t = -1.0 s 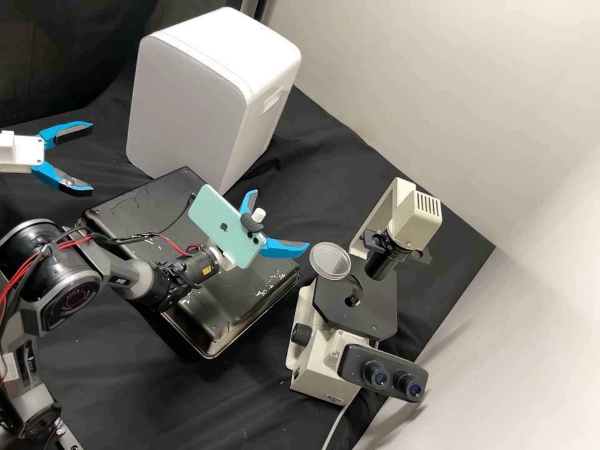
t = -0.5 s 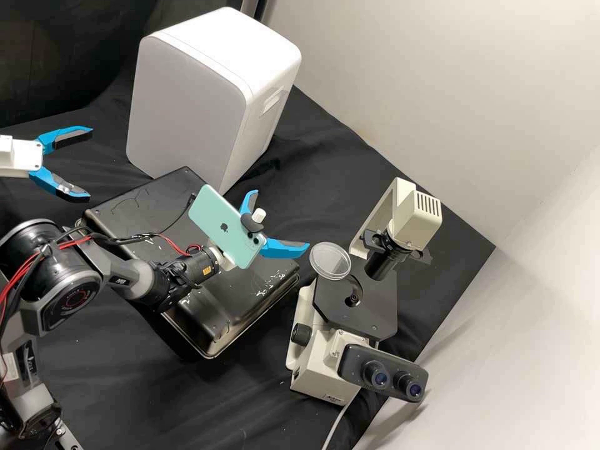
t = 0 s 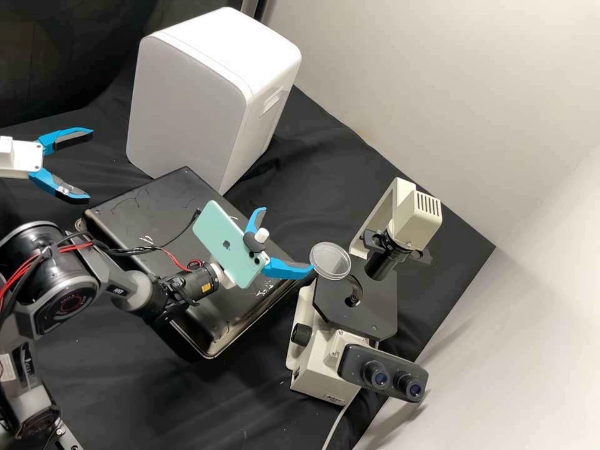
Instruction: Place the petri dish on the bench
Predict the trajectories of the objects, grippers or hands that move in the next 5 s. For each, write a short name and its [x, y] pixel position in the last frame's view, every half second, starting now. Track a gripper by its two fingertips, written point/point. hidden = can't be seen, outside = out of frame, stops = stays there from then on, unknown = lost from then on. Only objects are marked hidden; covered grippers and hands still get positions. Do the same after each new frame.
clear round petri dish: [330, 261] [330, 261] [330, 261] [330, 261] [330, 261] [330, 261] [330, 261] [332, 262] [335, 263] [342, 270] [343, 271]
right gripper: [265, 208]/[314, 269] [285, 226]/[329, 290] [293, 229]/[337, 291] [302, 231]/[345, 291] [310, 233]/[355, 292] [314, 233]/[359, 291] [318, 232]/[362, 290] [323, 234]/[361, 285] [327, 236]/[361, 281] [338, 243]/[364, 283] [339, 244]/[365, 283]

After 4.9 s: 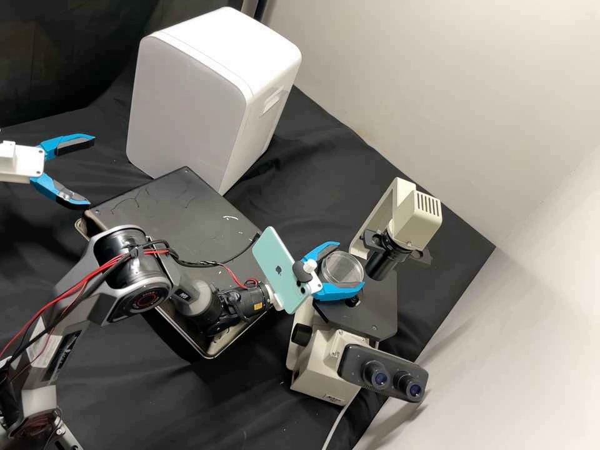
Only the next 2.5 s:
clear round petri dish: [343, 271] [342, 271] [328, 268] [314, 265] [275, 245] [236, 221]
right gripper: [339, 244]/[365, 283] [338, 244]/[363, 283] [325, 241]/[350, 281] [311, 239]/[337, 279] [270, 218]/[299, 255] [229, 195]/[262, 228]

